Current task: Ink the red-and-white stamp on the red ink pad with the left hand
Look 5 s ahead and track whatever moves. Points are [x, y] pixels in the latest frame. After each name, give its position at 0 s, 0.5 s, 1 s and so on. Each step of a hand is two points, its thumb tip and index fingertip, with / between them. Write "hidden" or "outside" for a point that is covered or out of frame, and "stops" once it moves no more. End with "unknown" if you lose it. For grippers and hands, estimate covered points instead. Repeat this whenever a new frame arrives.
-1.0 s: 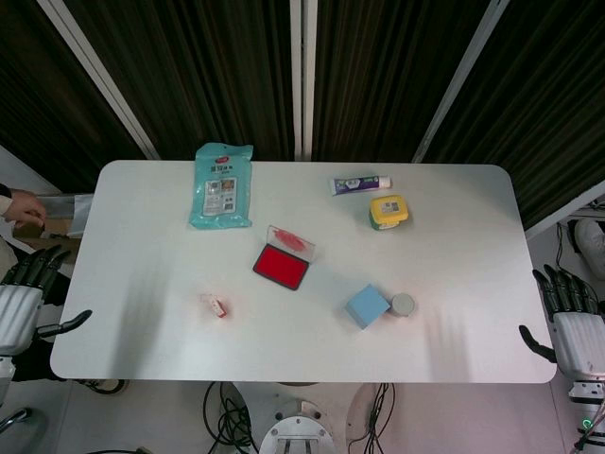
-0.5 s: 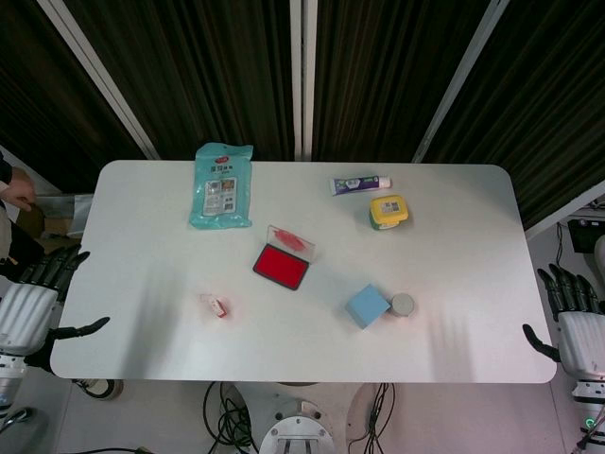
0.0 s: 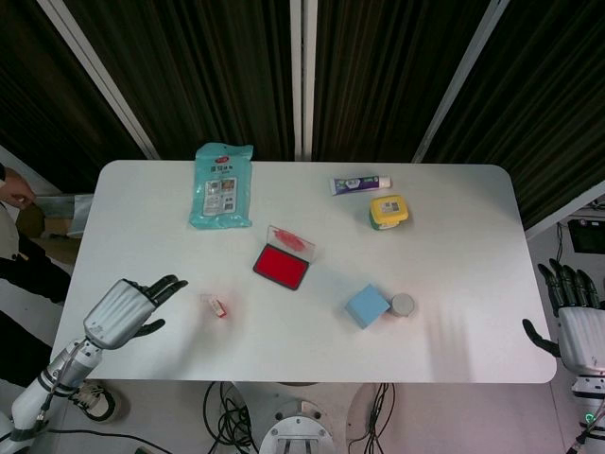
red-and-white stamp: [217, 308] [217, 308] [217, 308] [217, 308] [217, 308] [218, 308] [226, 297] [253, 269] [272, 256] stops
left robot hand: [164, 322]/[187, 283] [200, 323]/[230, 292] [205, 322]/[229, 297] [211, 316]/[228, 299] [214, 314]/[227, 301] [216, 314]/[226, 303] [226, 304]/[231, 292] [255, 276]/[260, 263] [274, 264]/[281, 250] stops

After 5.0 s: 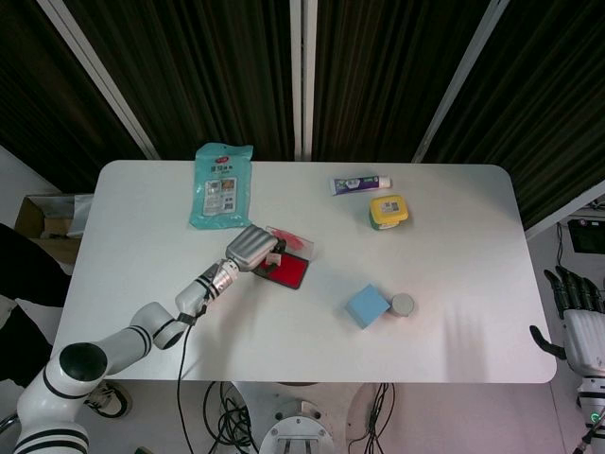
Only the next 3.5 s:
red-and-white stamp: [272, 259] [230, 270] [201, 294] [205, 293] stops
left robot hand: [274, 266]/[281, 252] [233, 277]/[236, 264] [205, 301]/[208, 288] [208, 300]/[212, 287] [207, 300]/[212, 288] [206, 300]/[216, 284] [180, 296]/[189, 263] [108, 304]/[98, 258]

